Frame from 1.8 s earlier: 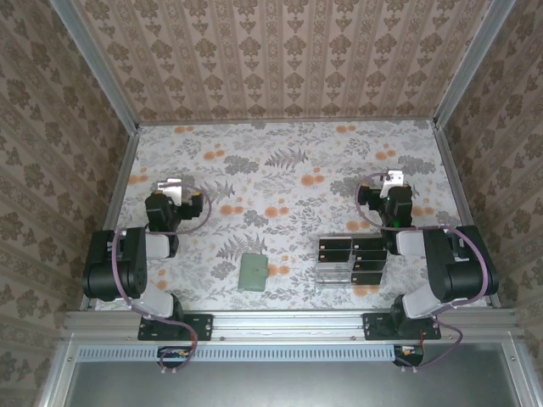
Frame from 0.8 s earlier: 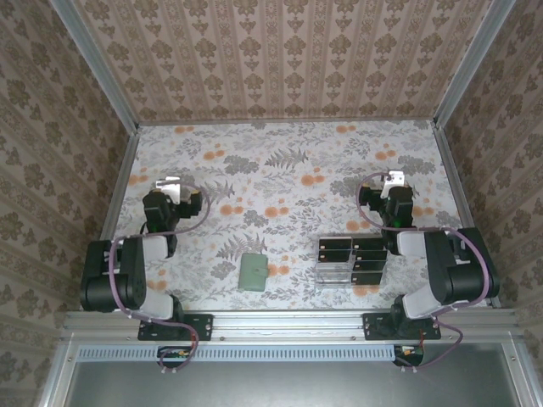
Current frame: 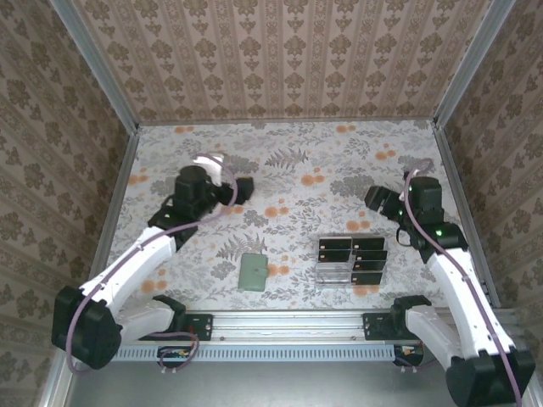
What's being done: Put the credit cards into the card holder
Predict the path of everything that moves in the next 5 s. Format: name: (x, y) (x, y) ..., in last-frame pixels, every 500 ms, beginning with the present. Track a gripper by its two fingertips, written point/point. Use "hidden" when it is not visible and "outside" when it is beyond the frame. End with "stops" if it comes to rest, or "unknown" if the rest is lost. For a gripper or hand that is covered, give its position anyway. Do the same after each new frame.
clear acrylic card stand: (351, 260) (351, 260) (351, 260) (352, 260) (351, 253) (351, 238) (351, 218) (352, 210) stops
black credit card: (334, 256) (334, 256) (334, 256) (335, 255) (336, 246) (335, 231) (337, 210) (338, 202) stops
robot's left gripper: (220, 173)/(248, 178) (270, 228)/(296, 241) (285, 236)/(310, 249) (288, 239)/(313, 252) (290, 230)/(316, 241) (290, 217)/(315, 225) (295, 199)/(319, 204) (295, 193)/(319, 197) (282, 192)/(305, 194) (224, 192)/(251, 188) (190, 221)/(212, 206)
robot's right gripper: (372, 193)/(396, 202) (359, 244)/(383, 252) (366, 257)/(390, 269) (362, 256)/(383, 268) (359, 249)/(377, 261) (356, 235)/(373, 247) (355, 212)/(372, 225) (351, 201)/(369, 215) (349, 201)/(367, 214) (280, 241)/(300, 240) (252, 263)/(266, 261)

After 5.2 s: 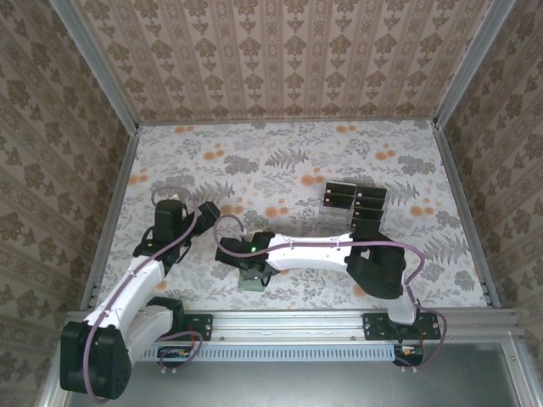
green card holder wallet: (253, 272) (253, 272) (254, 272) (262, 269) (274, 261) (280, 251) stops
robot's left gripper: (191, 224)/(213, 209) (191, 224)/(213, 209) (192, 223)/(214, 209) (194, 224)/(215, 209) (210, 229)/(232, 218) (245, 230)/(264, 221) (264, 235)/(277, 227) (270, 235)/(278, 229) (274, 231)/(274, 231) (261, 235)/(272, 230) (257, 228)/(274, 226)
robot's right gripper: (252, 268)/(266, 265) (250, 269)/(263, 266) (253, 269)/(265, 267) (263, 269)/(265, 269) (278, 253)/(278, 253) (284, 245)/(284, 245) (286, 241)/(286, 241) (285, 239)/(285, 239) (299, 241)/(299, 241) (299, 239)/(299, 239) (292, 234)/(292, 234)

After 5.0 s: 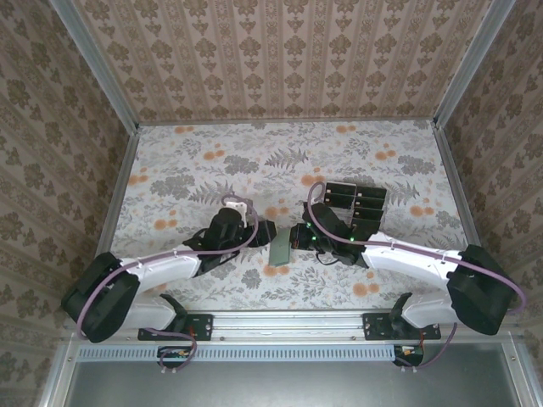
robot's left gripper: (257, 228)/(274, 226) (261, 232)/(279, 231) (259, 239)/(272, 238) (239, 246)/(256, 245) (236, 247)/(254, 246) (232, 237)/(256, 237) (230, 244)/(253, 247) (228, 252)/(248, 254) stops
robot's right gripper: (292, 234)/(292, 234) (290, 231)/(290, 231) (296, 234)/(296, 234) (311, 245)/(315, 246) (317, 250)/(321, 251) (310, 241)/(320, 243) (287, 244)/(297, 245) (282, 246)/(292, 247) (282, 248)/(292, 249) (284, 251)/(295, 252) (278, 249)/(288, 250)

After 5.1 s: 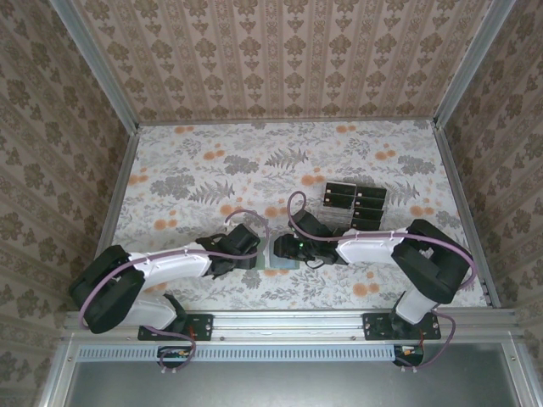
robot's left gripper: (229, 252)/(249, 254) (229, 252)/(249, 254) (222, 249)/(242, 249) (211, 250)/(232, 247) (227, 246)/(250, 246) (230, 251)/(252, 253) (232, 250)/(255, 252) (229, 250)/(252, 251) (241, 251)/(263, 256) (247, 253)/(268, 259) (246, 254)/(266, 260)
robot's right gripper: (276, 249)/(287, 250) (270, 249)/(280, 251) (258, 243)/(268, 245) (250, 243)/(261, 244) (278, 244)/(290, 244) (280, 249)/(291, 249) (270, 248)/(281, 249) (266, 247)/(277, 249) (263, 245)/(276, 249) stops

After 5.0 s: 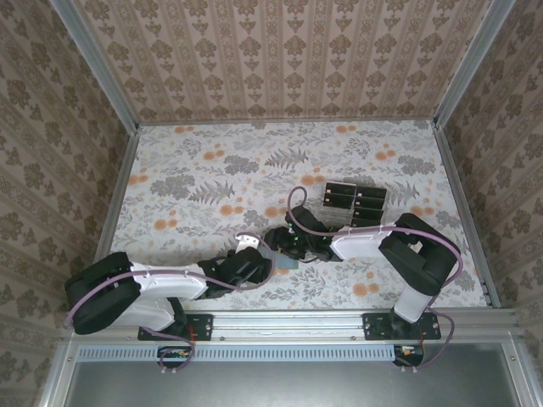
robot's left gripper: (246, 254)/(266, 260) (245, 254)/(265, 260) (239, 247)/(262, 252) (225, 248)/(251, 251) (215, 240)/(244, 240) (220, 232)/(250, 232) stops
robot's right gripper: (266, 243)/(278, 248) (269, 242)/(282, 248) (252, 236)/(264, 241) (244, 232)/(257, 235) (306, 202)/(321, 197) (329, 217)/(339, 207) (333, 219)/(341, 211) (338, 216)/(342, 211) (340, 212)/(342, 210) (337, 207)/(337, 207) (309, 198)/(309, 198)

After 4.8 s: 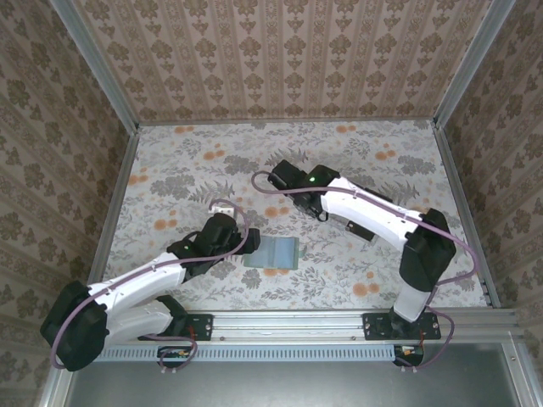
black credit card: hidden (290, 244) (279, 239) (279, 244) (279, 244) (279, 242) (278, 240) (278, 242) (276, 245) (276, 248) (278, 250)
robot's left gripper: (225, 232)/(254, 233) (214, 236)/(244, 235) (212, 237)/(242, 236) (217, 241)/(246, 243) (226, 243)/(255, 246) (223, 244)/(252, 248) stops
robot's right gripper: (321, 193)/(321, 193) (292, 238)/(292, 238) (278, 241)/(278, 241) (282, 249)/(282, 249) (284, 249)/(284, 249) (282, 248)/(282, 248) (281, 244)/(281, 244) (282, 246)/(282, 246) (279, 249)/(279, 249) (279, 252)/(279, 252) (283, 254)/(283, 254)

